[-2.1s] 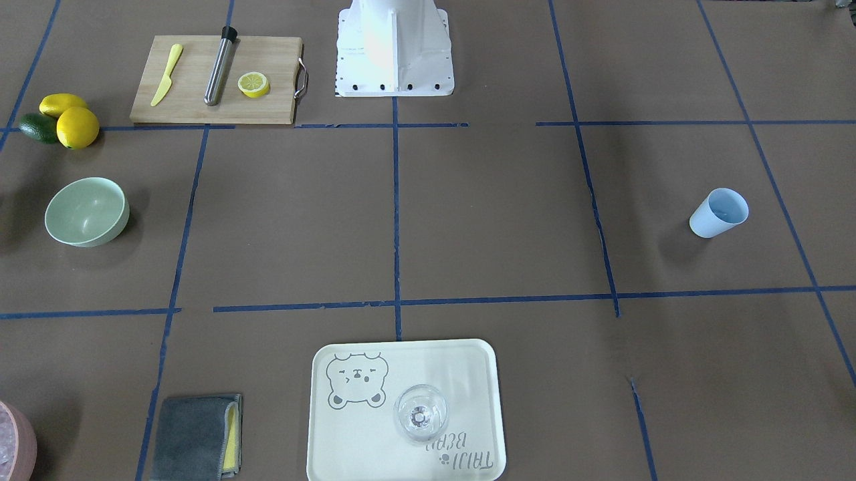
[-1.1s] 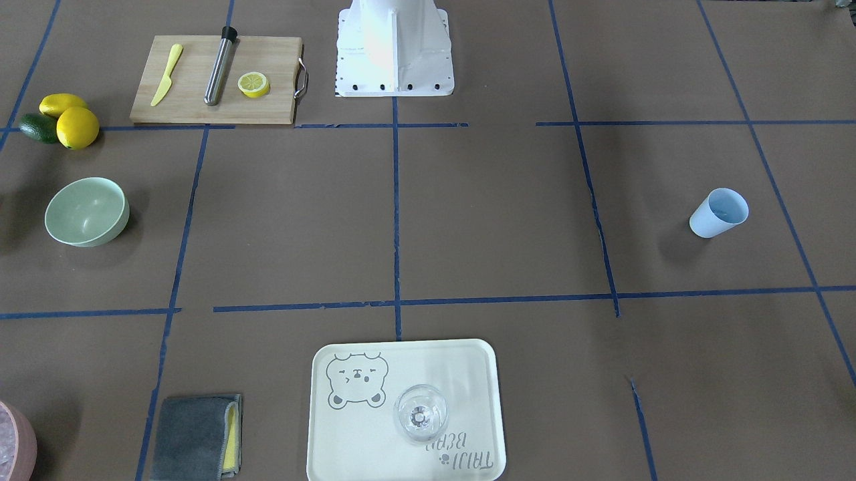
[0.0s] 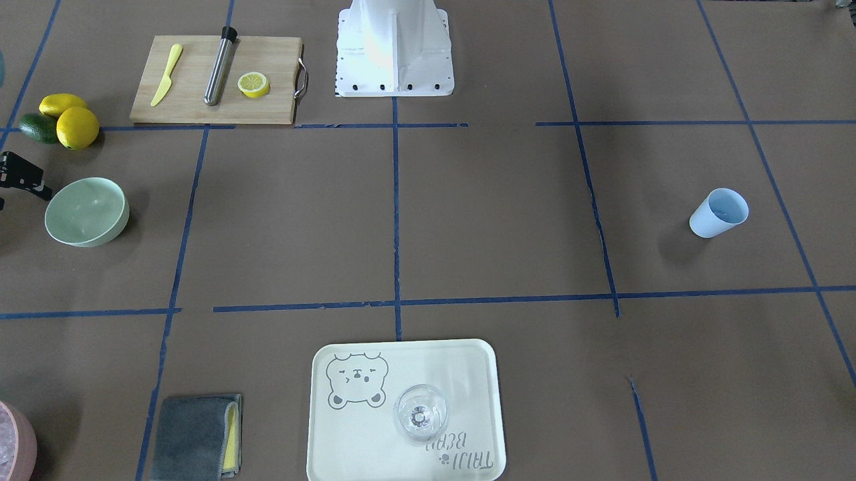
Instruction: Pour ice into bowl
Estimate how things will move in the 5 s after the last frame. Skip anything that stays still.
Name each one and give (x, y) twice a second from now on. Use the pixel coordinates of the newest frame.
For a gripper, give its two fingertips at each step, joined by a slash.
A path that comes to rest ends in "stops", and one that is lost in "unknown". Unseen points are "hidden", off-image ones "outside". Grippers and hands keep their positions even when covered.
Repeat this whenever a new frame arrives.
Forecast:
green bowl: (87, 212) (87, 212) (87, 212) (104, 207) (132, 200) (297, 191) (415, 187) (435, 195) (455, 203) stops
robot's left gripper: outside outside outside outside outside outside outside outside outside (850, 189)/(799, 166) (791, 180)/(747, 155)
robot's right gripper: (55, 197)/(11, 205) (71, 203)/(26, 207) (73, 205)/(40, 208) (71, 212)/(68, 212) (105, 207)/(103, 207) (273, 198)/(271, 198) (402, 185)/(400, 184) (423, 194)/(421, 194) (436, 193)/(416, 190) (420, 194)/(377, 186) (360, 190)/(317, 184)

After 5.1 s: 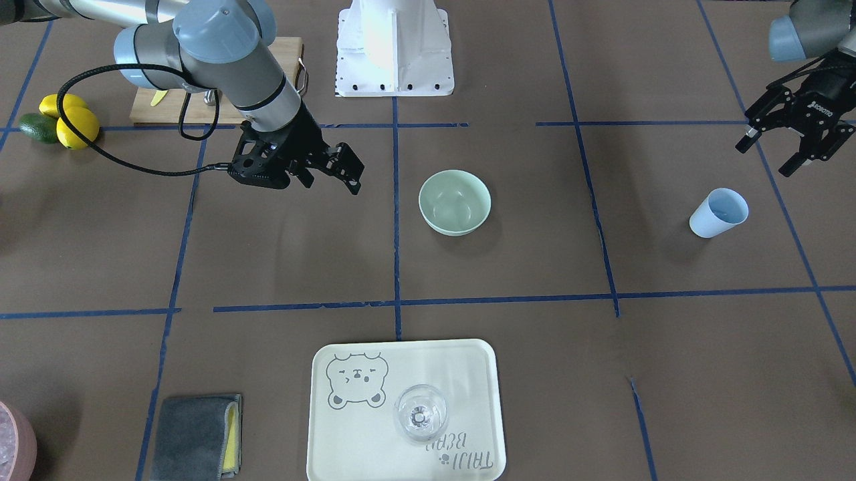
robot's left gripper: (782, 175)/(740, 152) (771, 177)/(728, 165) (737, 180)/(696, 175) (732, 182)/(693, 181) (731, 192)/(689, 192) (722, 202)/(680, 203) (736, 211)/(693, 215) (735, 223)/(692, 228) (737, 228)/(695, 233) (742, 230)/(699, 237) (740, 234)/(705, 240)
robot's right gripper: (356, 190)/(312, 184) (348, 193)/(305, 186) (344, 196)/(301, 189) (342, 198)/(299, 190) (340, 199)/(297, 191) (336, 201)/(293, 193) stops

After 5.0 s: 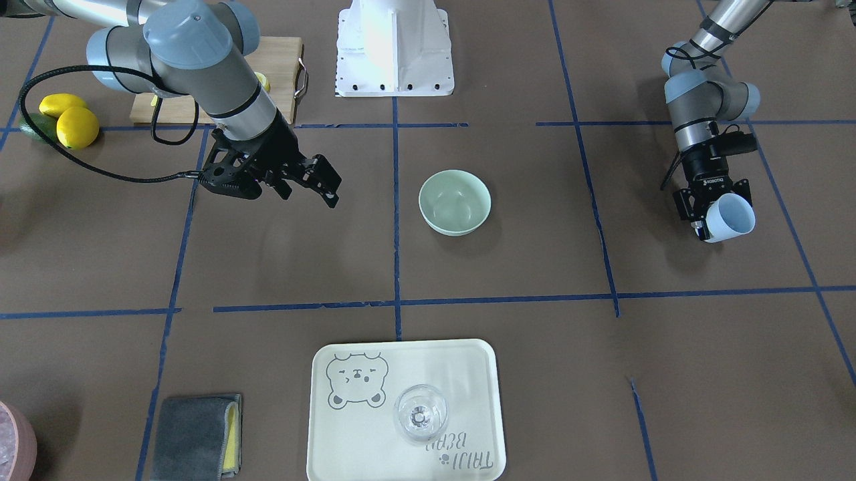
light blue cup: (728, 218) (709, 212) (673, 204) (597, 190) (522, 176) (506, 179) (489, 181) (487, 182) (489, 183) (502, 183) (528, 182)
robot's left gripper: (740, 234)/(705, 240) (730, 233)/(698, 236) (677, 226)/(638, 222) (615, 215)/(573, 211) (542, 199)/(507, 197) (514, 194)/(490, 198) (494, 195)/(485, 200) (491, 192)/(495, 197) (487, 194)/(499, 196) (491, 196)/(505, 197) (502, 196)/(510, 198)
robot's right gripper: (333, 204)/(290, 196) (334, 203)/(290, 196) (332, 203)/(289, 196) (331, 206)/(288, 198) (327, 208)/(284, 199) (323, 209)/(281, 200) (321, 211)/(278, 202) stops

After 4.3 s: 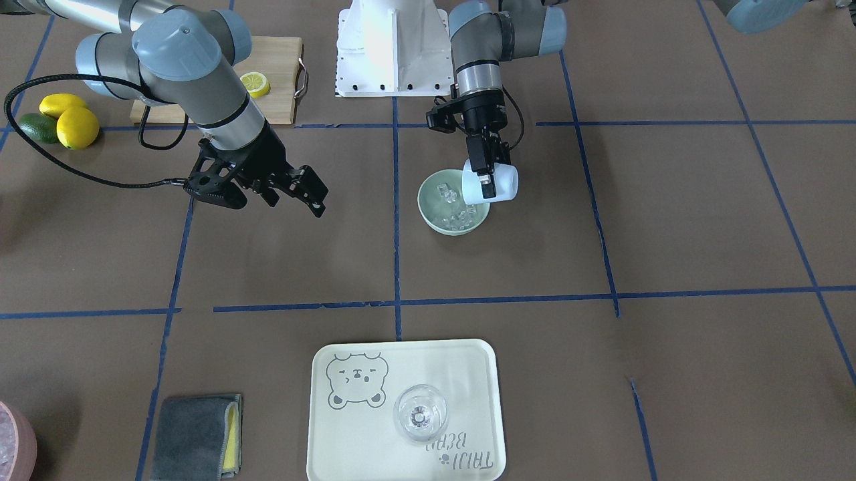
light blue cup: (490, 183) (515, 182) (540, 181) (569, 180) (612, 177) (639, 176) (648, 179) (671, 185) (693, 191) (715, 197) (718, 199)
robot's left gripper: (490, 196)/(503, 197) (493, 196)/(505, 196) (524, 198)/(525, 199) (585, 194)/(566, 197) (627, 189)/(594, 199) (662, 188)/(628, 200) (666, 193)/(634, 206) (691, 207)/(662, 219) (728, 209)/(699, 220) stops

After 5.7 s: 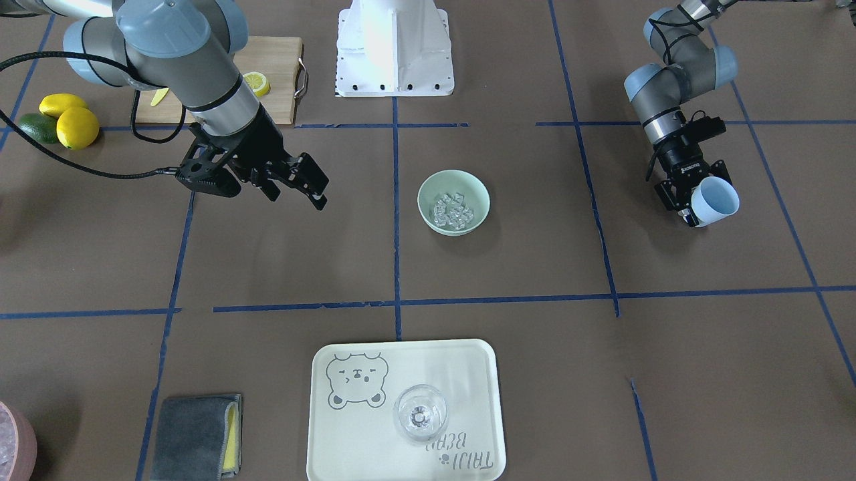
robot's left gripper: (726, 215)/(697, 226) (727, 212)/(691, 225) (734, 207)/(693, 218) (737, 200)/(695, 209) (716, 195)/(674, 202) (700, 185)/(658, 189) (696, 173)/(656, 173) (725, 157)/(684, 153) (792, 145)/(748, 137) (800, 155)/(755, 143) (818, 208)/(765, 195)
robot's right gripper: (322, 206)/(278, 198) (322, 206)/(279, 198) (324, 202)/(280, 194) (325, 198)/(281, 191) (325, 197)/(281, 190) (325, 196)/(281, 189) (325, 194)/(281, 188) (324, 193)/(280, 187) (327, 193)/(284, 186) (373, 173)/(330, 170) (417, 168)/(374, 166)

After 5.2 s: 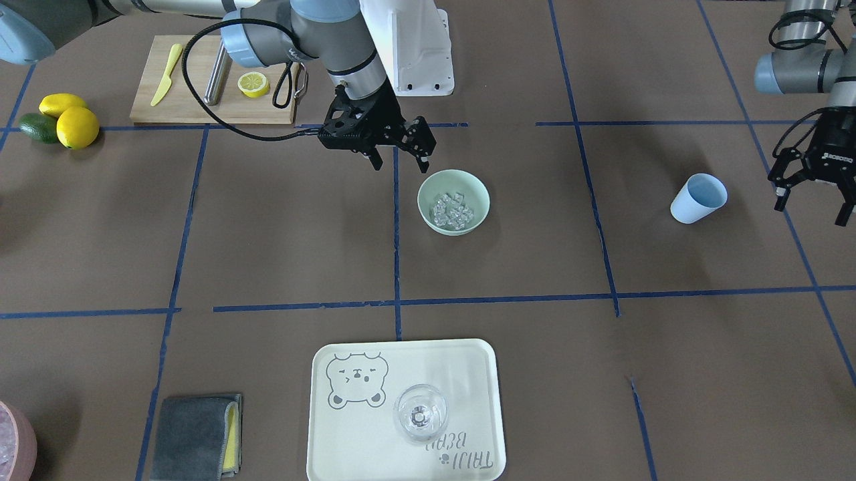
green bowl: (455, 203) (455, 203) (455, 203) (410, 199) (349, 194) (288, 189) (211, 197) (131, 210) (94, 209) stops
clear ice cubes: (452, 211) (452, 211) (452, 211) (410, 208) (353, 204) (296, 201) (222, 207) (146, 218) (110, 218) stops
robot's left gripper: (849, 234)/(789, 220) outside/(817, 251) outside/(820, 251) outside/(821, 250) outside/(824, 246) outside/(827, 236) outside/(828, 232) outside/(828, 224) stops
robot's right gripper: (428, 173)/(385, 169) (446, 193)/(404, 187) (441, 208)/(405, 201) (430, 204)/(427, 203) (387, 188)/(385, 188) (274, 188)/(271, 188) (183, 197)/(181, 197) (90, 219)/(88, 219) (69, 216)/(67, 216) stops

